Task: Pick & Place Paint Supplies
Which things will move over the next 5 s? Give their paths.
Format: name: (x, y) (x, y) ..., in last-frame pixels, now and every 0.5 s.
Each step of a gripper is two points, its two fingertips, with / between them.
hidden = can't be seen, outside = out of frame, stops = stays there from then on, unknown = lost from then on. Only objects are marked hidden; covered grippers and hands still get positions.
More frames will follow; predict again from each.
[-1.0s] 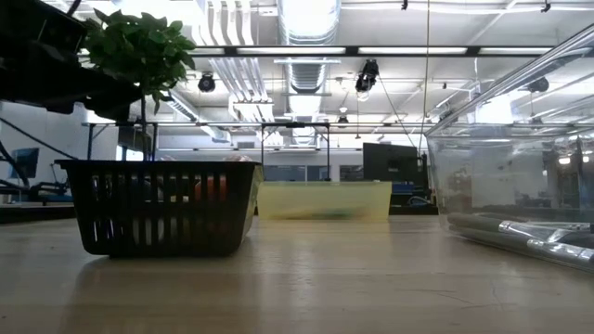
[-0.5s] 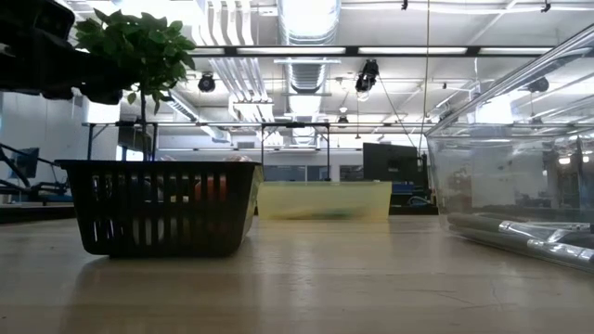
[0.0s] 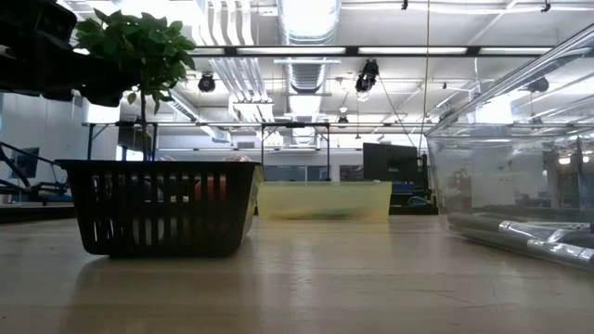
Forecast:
robot's right gripper: outside outside outside/(504, 12) outside/(577, 37) outside/(550, 45) (536, 54)/(489, 71) (524, 65)/(482, 86) (524, 74)/(481, 93) stops

